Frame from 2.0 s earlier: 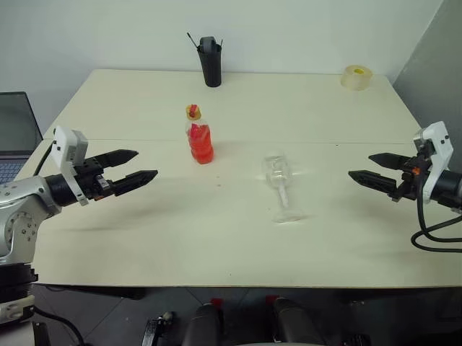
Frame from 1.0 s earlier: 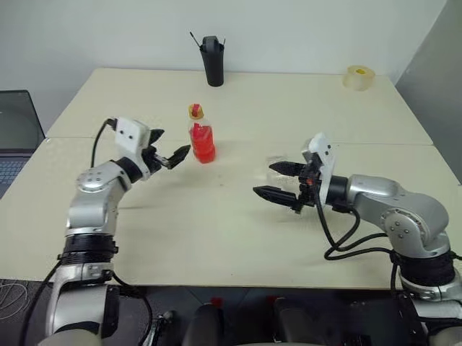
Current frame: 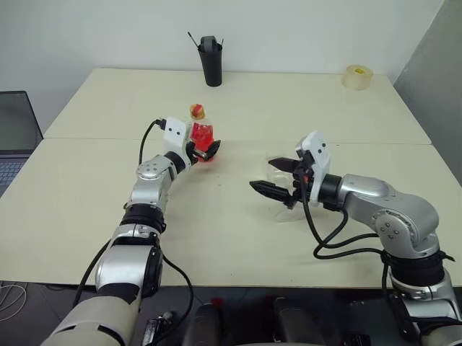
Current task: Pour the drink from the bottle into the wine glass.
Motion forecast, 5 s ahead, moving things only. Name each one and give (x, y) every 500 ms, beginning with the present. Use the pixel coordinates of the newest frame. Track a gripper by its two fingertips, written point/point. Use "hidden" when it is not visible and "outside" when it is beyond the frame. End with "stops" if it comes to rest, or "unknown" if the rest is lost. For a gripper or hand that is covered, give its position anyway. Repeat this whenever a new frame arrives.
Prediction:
plastic bottle of red drink: (201, 136) (203, 137) (224, 157) (247, 180) (250, 185) (249, 185) (252, 187) (256, 190) (258, 190) (258, 177) (259, 175)
yellow bottle cap with red stripe: (197, 111) (197, 110) (222, 130) (248, 151) (251, 156) (251, 156) (255, 161) (261, 167) (263, 164) (263, 153) (263, 151)
left gripper: (189, 130)/(220, 141) (192, 133)/(215, 136) (217, 152)/(238, 163) (242, 171)/(261, 187) (244, 175)/(263, 191) (244, 175)/(263, 191) (248, 177)/(266, 193) (254, 180)/(269, 195) (256, 180)/(271, 193) (254, 167)/(270, 180) (255, 165)/(271, 178)
right gripper: (268, 161)/(249, 182) (271, 159)/(252, 179) (267, 143)/(247, 171) (261, 137)/(238, 160) (261, 138)/(236, 156) (255, 149)/(242, 160) (257, 152)/(248, 167) (259, 156)/(256, 174) (249, 136)/(245, 172) (279, 130)/(253, 155) (280, 134)/(258, 154)

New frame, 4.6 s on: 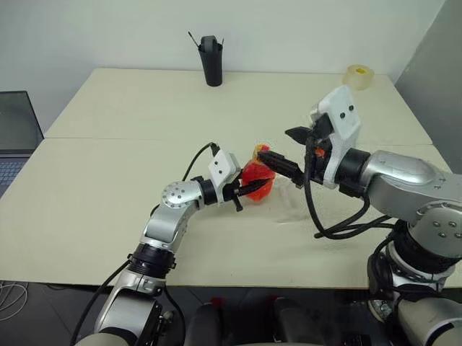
plastic bottle of red drink: (258, 177) (259, 175) (260, 173) (265, 176) (266, 184) (268, 184) (268, 181) (267, 178) (266, 176) stops
yellow bottle cap with red stripe: (263, 152) (264, 150) (264, 149) (270, 153) (271, 163) (273, 162) (273, 158) (271, 154) (269, 150) (268, 150) (266, 148)
left gripper: (254, 167)/(270, 180) (255, 165)/(271, 178) (256, 163)/(273, 177) (261, 167)/(276, 181) (261, 175)/(275, 190) (264, 175)/(278, 189) (264, 171)/(279, 186) (262, 169)/(278, 183) (261, 166)/(278, 180) (260, 165)/(277, 179) (259, 163)/(275, 177)
right gripper: (284, 131)/(257, 154) (279, 135)/(258, 154) (273, 138)/(259, 154) (271, 144)/(265, 160) (268, 154)/(271, 170) (265, 136)/(270, 167) (268, 120)/(264, 156) (270, 118)/(255, 150) (271, 117)/(246, 144) (268, 125)/(246, 152) (288, 139)/(267, 166)

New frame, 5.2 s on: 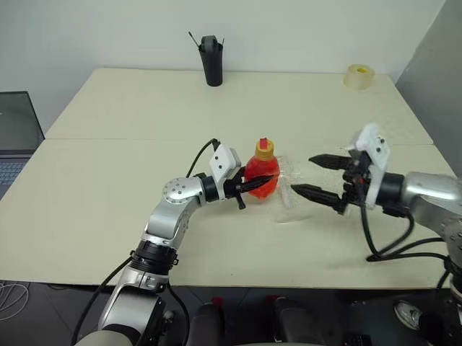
plastic bottle of red drink: (262, 173) (263, 173) (264, 173) (265, 173) (264, 174) (263, 174) (263, 174) (263, 173) (270, 176) (276, 178) (275, 184)
yellow bottle cap with red stripe: (265, 147) (266, 146) (267, 146) (267, 148) (267, 149) (266, 148) (267, 147) (267, 146) (275, 150) (282, 153) (282, 159)
left gripper: (258, 162)/(274, 176) (259, 163)/(275, 176) (259, 163)/(276, 176) (260, 163)/(276, 176) (259, 163)/(275, 177) (258, 163)/(274, 176) (259, 163)/(274, 176) (259, 163)/(275, 176) (266, 166)/(281, 180) (272, 168)/(287, 184) (271, 175)/(285, 191)
right gripper: (308, 159)/(290, 186) (282, 139)/(262, 164) (269, 125)/(248, 151) (288, 139)/(270, 166) (280, 138)/(260, 166) (266, 127)/(244, 151) (266, 127)/(246, 147) (262, 134)/(250, 148) (265, 141)/(261, 154) (269, 144)/(270, 158) (268, 151)/(270, 165)

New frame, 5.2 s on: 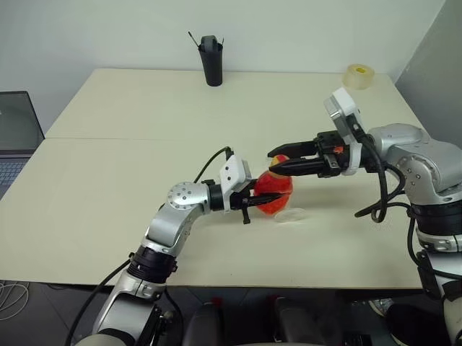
plastic bottle of red drink: (274, 188) (263, 185) (262, 186) (263, 185) (263, 185) (262, 185) (261, 184) (259, 181) (230, 172) (189, 165) (148, 157)
yellow bottle cap with red stripe: (280, 164) (269, 160) (268, 161) (269, 160) (268, 159) (278, 142) hidden (355, 197) hidden hidden hidden
left gripper: (270, 179)/(283, 195) (259, 174)/(274, 189) (258, 175)/(274, 190) (259, 174)/(274, 189) (258, 174)/(273, 189) (258, 174)/(272, 189) (257, 174)/(272, 188) (256, 171)/(271, 186) (224, 164)/(242, 174) (181, 159)/(201, 165) (137, 154)/(160, 155)
right gripper: (267, 155)/(269, 169) (269, 136)/(266, 169) (274, 134)/(260, 167) (272, 138)/(255, 168) (263, 150)/(256, 162) (274, 135)/(267, 147) (350, 178)/(346, 179) (383, 187)/(360, 182) (343, 164)/(320, 166) (294, 161)/(272, 175) (245, 159)/(224, 183)

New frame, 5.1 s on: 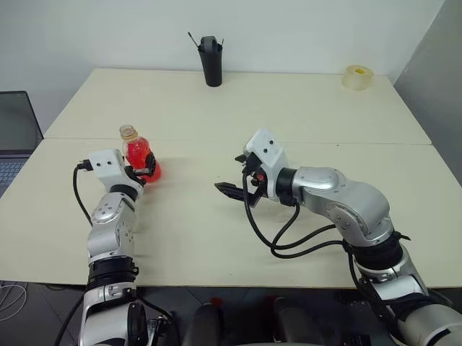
clear wine glass: (282, 186) (282, 186) (282, 186) (282, 186) (282, 186) (277, 186) (282, 186) (285, 182) (267, 149) (226, 97) (221, 125)
left gripper: (128, 154)/(152, 153) (129, 163)/(155, 162) (130, 173)/(158, 172) (131, 184)/(161, 182) (192, 182)/(214, 203) (224, 186)/(240, 216) (214, 191)/(230, 220) (213, 191)/(231, 219) (205, 187)/(224, 214) (187, 181)/(208, 204) (177, 177)/(200, 199)
right gripper: (235, 159)/(214, 185) (236, 158)/(216, 184) (238, 158)/(218, 183) (240, 157)/(220, 182) (296, 146)/(274, 167) (295, 135)/(270, 159) (298, 169)/(276, 188) (297, 181)/(283, 191) (275, 159)/(266, 163) (234, 117)/(222, 119) (229, 140)/(218, 142)

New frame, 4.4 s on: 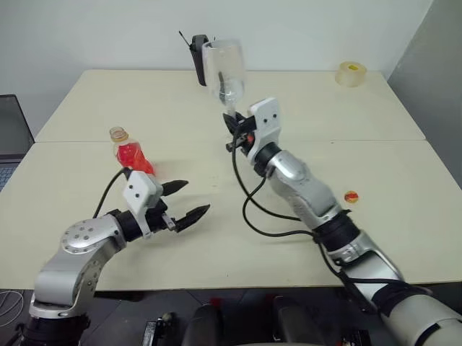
clear wine glass: (227, 92) (222, 119) (217, 147) (209, 158) (194, 160) (178, 162) (183, 177) (184, 181) (186, 184) (183, 180) (185, 178)
left gripper: (189, 182)/(210, 205) (179, 178)/(202, 200) (169, 174)/(193, 195) (168, 172)/(192, 193) (171, 171)/(194, 192) (174, 169)/(197, 191) (177, 168)/(199, 190) (173, 186)/(192, 209) (157, 205)/(178, 227) (162, 216)/(186, 234) (161, 214)/(187, 232)
right gripper: (235, 112)/(223, 114) (230, 135)/(219, 137) (225, 158)/(215, 161) (227, 166)/(216, 171) (235, 165)/(219, 175) (244, 165)/(223, 179) (251, 163)/(229, 180) (255, 149)/(241, 180) (203, 155)/(198, 182) (208, 162)/(209, 190) (206, 161)/(206, 187)

